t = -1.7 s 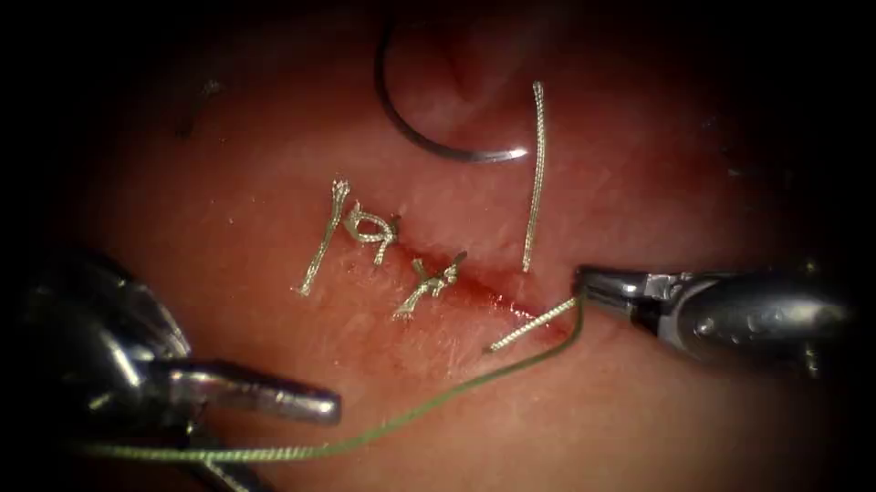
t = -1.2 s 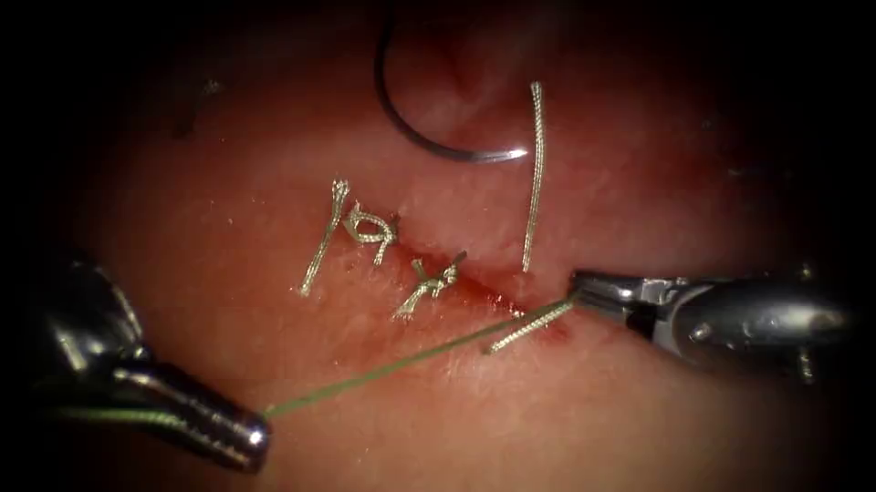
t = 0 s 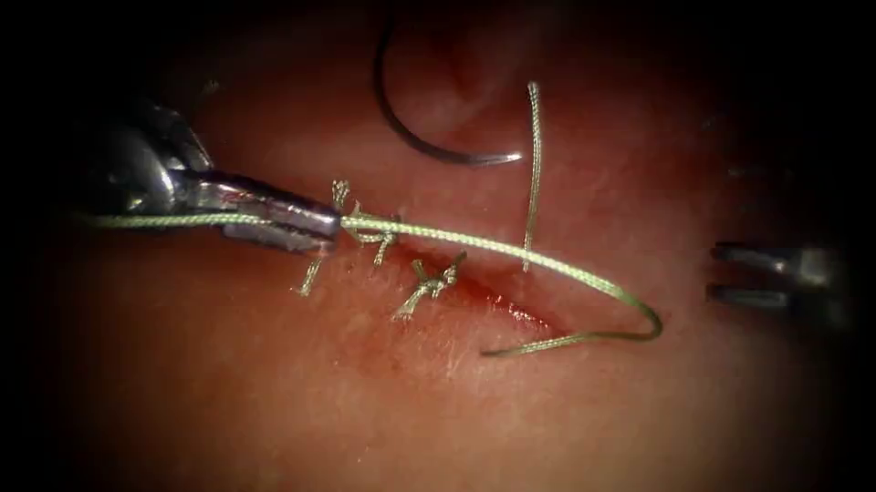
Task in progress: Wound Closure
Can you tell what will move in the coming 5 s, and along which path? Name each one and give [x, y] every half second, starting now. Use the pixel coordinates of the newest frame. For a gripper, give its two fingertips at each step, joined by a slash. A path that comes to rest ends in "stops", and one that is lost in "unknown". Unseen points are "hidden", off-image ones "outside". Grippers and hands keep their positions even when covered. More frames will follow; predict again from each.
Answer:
green suture thread: [457, 238] [463, 224] [461, 249] [469, 297] [433, 250] [439, 238] [445, 235] [446, 271] [456, 289] [456, 271] [451, 258]
left gripper: [338, 223]/[330, 247] [413, 195]/[409, 217] [468, 220]/[465, 239] [485, 336]/[480, 357] [493, 221]/[489, 247] [500, 198]/[496, 219] [502, 194]/[498, 211] [478, 266]/[474, 284] [519, 295]/[515, 314] [553, 263]/[549, 281] [559, 246]/[555, 263]
right gripper: [712, 251]/[708, 292] [560, 252]/[558, 276] [482, 249]/[479, 267] [502, 153]/[460, 247] [445, 223]/[396, 302] [422, 233]/[383, 316] [417, 239]/[386, 320] [485, 225]/[449, 287] [539, 218]/[503, 261] [564, 194]/[521, 231] [559, 166]/[504, 204]

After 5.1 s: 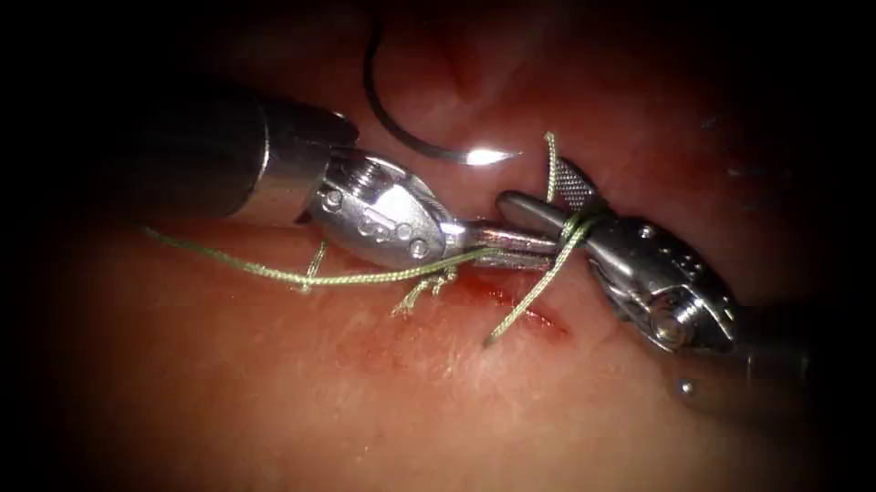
green suture thread: [450, 258] [445, 262] [445, 242] [449, 176] [469, 145] [485, 157] [491, 164] [487, 181] [452, 184] [412, 197] [382, 212]
left gripper: [561, 247]/[557, 265] [556, 251]/[552, 268] [520, 215]/[516, 231] [505, 71]/[501, 84] [537, 1]/[534, 7] outside outside outside [567, 0]/[564, 7] [524, 66]/[523, 89] [471, 118]/[469, 142]
right gripper: [556, 161]/[498, 200] [538, 169]/[493, 206] [517, 207]/[505, 220] [477, 273]/[465, 286] [483, 334]/[469, 347] [462, 366]/[448, 381] [443, 374]/[418, 406] [417, 398]/[365, 469] [419, 481]/[376, 490] [412, 287]/[387, 354] [319, 247]/[315, 261]

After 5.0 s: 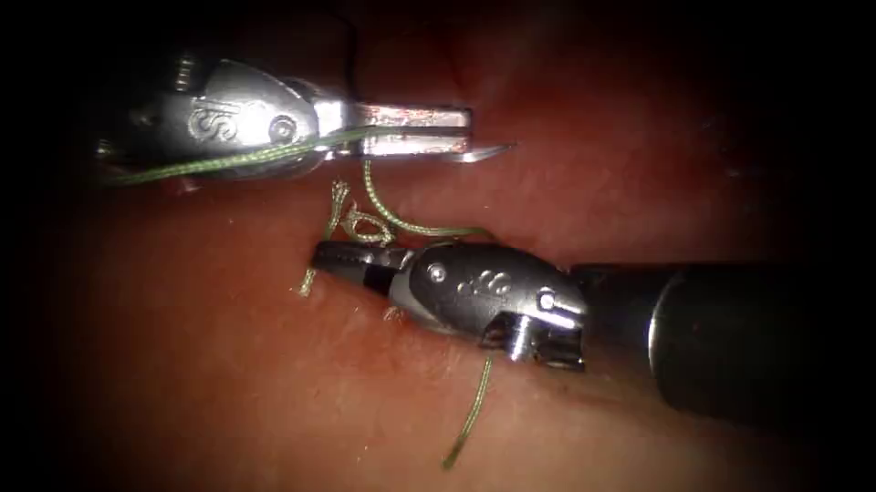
green suture thread: [382, 212] [393, 250] [420, 287] [430, 290] [423, 300] [419, 314] [427, 336] [426, 342] [418, 341] [411, 343] [423, 360]
left gripper: [471, 118]/[469, 142] [469, 230]/[468, 256] [458, 286]/[456, 307] [465, 292]/[464, 313] [472, 277]/[470, 294] [478, 269]/[476, 284] [479, 287]/[476, 303] [473, 292]/[470, 309] [455, 304]/[453, 322] [418, 336]/[415, 355] [370, 409]/[366, 423]
right gripper: [319, 247]/[315, 261] [352, 179]/[346, 195] [390, 133]/[383, 149] [413, 161]/[411, 179] [421, 237]/[433, 279] [423, 315]/[455, 383] [408, 396]/[473, 471] [412, 445]/[463, 485] [435, 438]/[447, 454] [476, 377]/[488, 390] [501, 313]/[513, 325]

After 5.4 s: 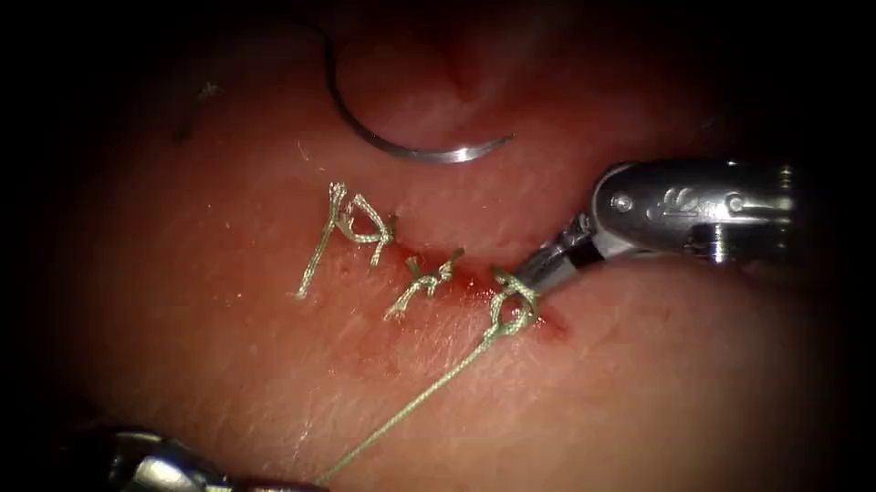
green suture thread: [448, 374] [446, 365] [437, 355] [436, 354] [445, 353] [458, 357] [387, 356] [387, 319] [403, 269] [415, 229] [418, 274]
left gripper: [326, 488]/[322, 490] outside outside outside outside outside [316, 299]/[316, 328] [438, 246]/[438, 274] [545, 179]/[544, 204] [607, 131]/[605, 152] [569, 207]/[568, 225]
right gripper: [506, 282]/[517, 295] [515, 250]/[524, 265] [515, 232]/[524, 249] [508, 225]/[518, 244] [532, 215]/[538, 235] [604, 184]/[602, 215] [653, 196]/[649, 259] [551, 216]/[546, 284] [469, 247]/[461, 315] [434, 275]/[420, 346] [465, 252]/[441, 319]

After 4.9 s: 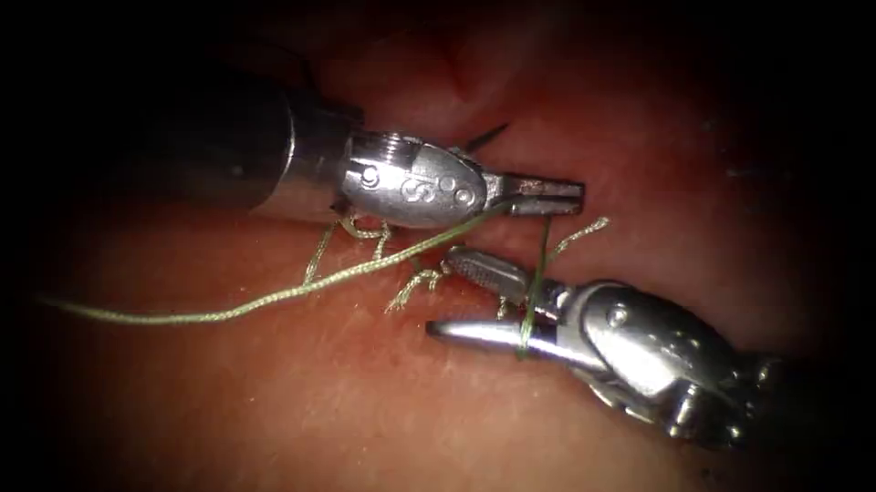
green suture thread: [419, 265] [413, 307] [417, 342] [420, 359] [413, 366] [411, 365] [412, 331] [413, 288] [418, 253] [422, 217] [426, 197]
left gripper: [583, 190]/[582, 208] [515, 275]/[512, 292] [536, 317]/[533, 335] [556, 336]/[553, 354] [558, 346]/[556, 364] [555, 350]/[552, 368] [526, 309]/[524, 328] [491, 256]/[489, 276] [539, 188]/[537, 207] [587, 121]/[584, 137] [616, 82]/[613, 97]
right gripper: [449, 256]/[427, 328] [531, 239]/[497, 282] [572, 248]/[541, 270] [567, 242]/[538, 258] [532, 249]/[502, 260] [502, 245]/[484, 252] [505, 258]/[493, 266] [517, 275]/[508, 286] [492, 304]/[483, 316] [467, 333]/[457, 346] [449, 352]/[439, 366]

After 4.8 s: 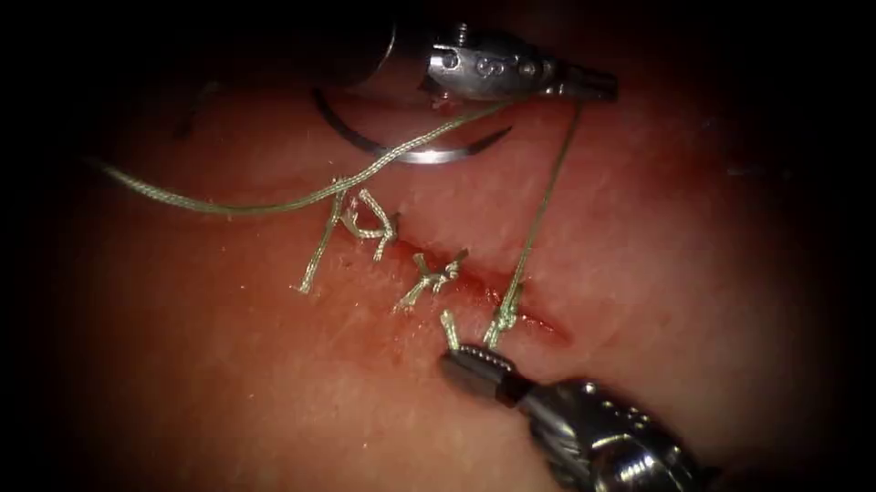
green suture thread: [424, 195] [429, 199] [434, 202] [428, 204] [408, 205] [408, 198] [418, 189] [427, 186] [433, 189] [438, 189] [440, 194]
left gripper: [616, 81]/[613, 96] [617, 84]/[614, 99] [618, 88]/[614, 103] [619, 83]/[615, 98] [620, 66]/[617, 81] [640, 66]/[638, 83] [660, 56]/[658, 75] [678, 55]/[675, 76] [704, 66]/[698, 89] [721, 72]/[714, 94] [730, 84]/[724, 106]
right gripper: [452, 350]/[442, 364] [446, 356]/[435, 369] [440, 361]/[428, 375] [457, 376]/[440, 407] [508, 402]/[479, 477] [555, 311]/[511, 402] [535, 212]/[489, 285] [510, 204]/[464, 272] [476, 198]/[429, 265] [441, 215]/[408, 269] [431, 241]/[416, 267]

